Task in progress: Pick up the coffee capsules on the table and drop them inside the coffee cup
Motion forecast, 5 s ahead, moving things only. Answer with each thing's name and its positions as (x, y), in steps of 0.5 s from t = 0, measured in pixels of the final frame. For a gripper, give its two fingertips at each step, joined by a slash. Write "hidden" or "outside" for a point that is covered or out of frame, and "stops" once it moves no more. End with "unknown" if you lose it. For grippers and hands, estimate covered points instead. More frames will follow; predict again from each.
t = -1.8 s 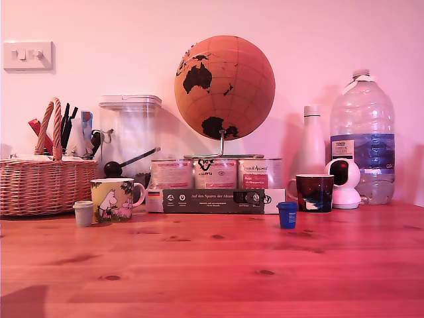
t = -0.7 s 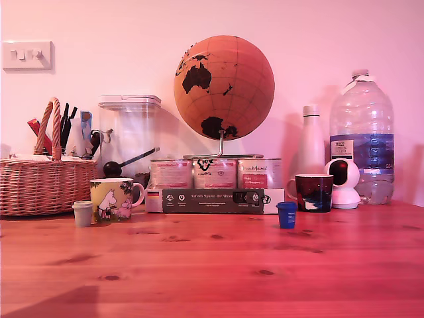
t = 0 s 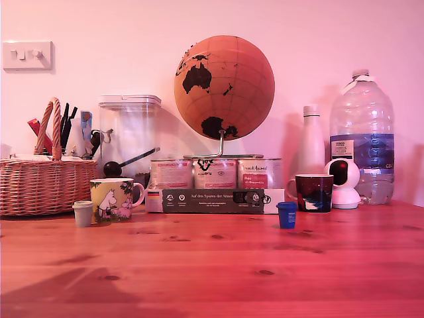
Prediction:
gripper: outside outside outside/(8, 135) outside/(25, 159) outside/(36, 183) (9, 195)/(54, 190) (19, 184)/(62, 179) (39, 207)/(79, 203) (51, 219)/(89, 215) (62, 222)/(98, 219) (69, 222)/(102, 219)

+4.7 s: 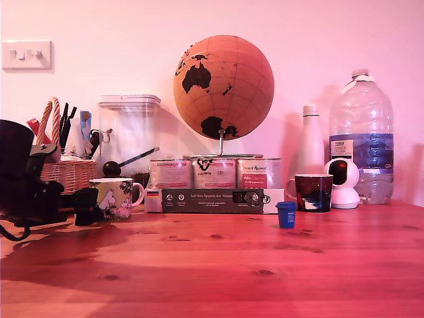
white coffee capsule: hidden hidden hidden hidden hidden hidden hidden hidden (93, 123) (99, 139) (102, 152)
gripper: (67, 220)/(102, 218) (73, 222)/(98, 220) (80, 222)/(91, 221) (81, 223)/(91, 223) (67, 200)/(78, 199) (70, 156)/(81, 155) (76, 168)/(87, 166) (88, 139)/(98, 137) (93, 123)/(103, 121) (100, 151)/(110, 149) (104, 161)/(114, 159)

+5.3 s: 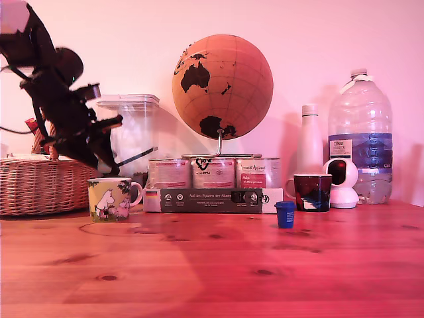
gripper: (102, 174)/(112, 172) (103, 171)/(113, 169) (96, 173)/(120, 168) (92, 176)/(122, 169) (103, 175)/(114, 172) (116, 152)/(116, 151) (141, 115)/(141, 115) (160, 85)/(160, 85) (156, 77)/(156, 77) (179, 101)/(179, 100) (182, 122)/(182, 122)

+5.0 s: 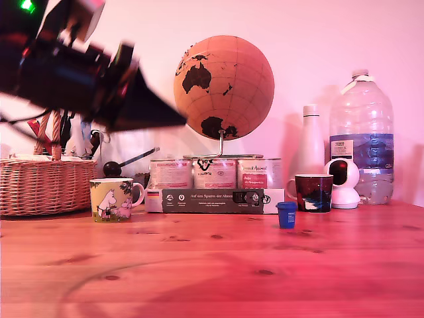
gripper: (182, 122)/(182, 122) (178, 137)/(179, 137) (173, 147)/(190, 141) (181, 179)/(207, 175) (212, 189)/(239, 187) (226, 191)/(255, 189) (240, 188)/(268, 185) (251, 196)/(280, 193) (261, 201)/(290, 197) (273, 198)/(302, 193) (264, 205)/(296, 201)

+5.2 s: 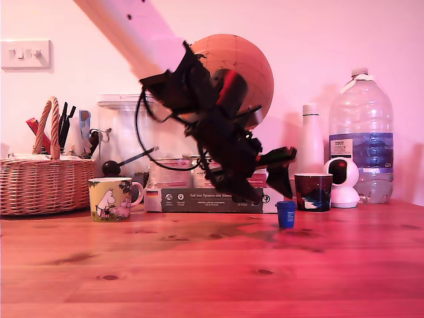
blue coffee capsule: (287, 215) (287, 215) (287, 215) (290, 215) (297, 215) (299, 215) (299, 215) (299, 215) (299, 215) (299, 215) (303, 195)
gripper: (267, 200)/(299, 195) (272, 214)/(305, 210) (279, 220)/(313, 216) (285, 217)/(307, 215) (290, 217)/(304, 216) (291, 220)/(308, 218) (291, 206)/(331, 201) (287, 203)/(326, 195) (296, 214)/(329, 207) (300, 222)/(318, 220) (304, 205)/(318, 203)

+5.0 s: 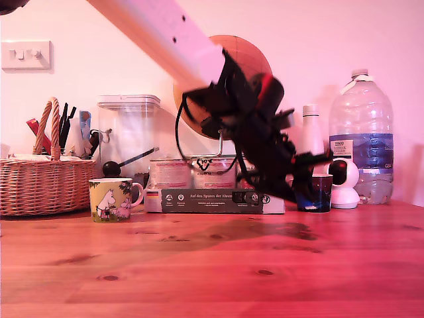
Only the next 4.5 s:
blue coffee capsule: (303, 195) (296, 174) (264, 182) (235, 188) (204, 148) hidden hidden hidden (138, 38) (134, 74)
gripper: (304, 205)/(318, 203) (294, 181)/(307, 179) (263, 192)/(276, 191) (232, 198)/(244, 197) (203, 166)/(214, 165) (173, 105)/(184, 103) (129, 2)/outside outside (137, 45)/(148, 42) (130, 80)/(142, 78)

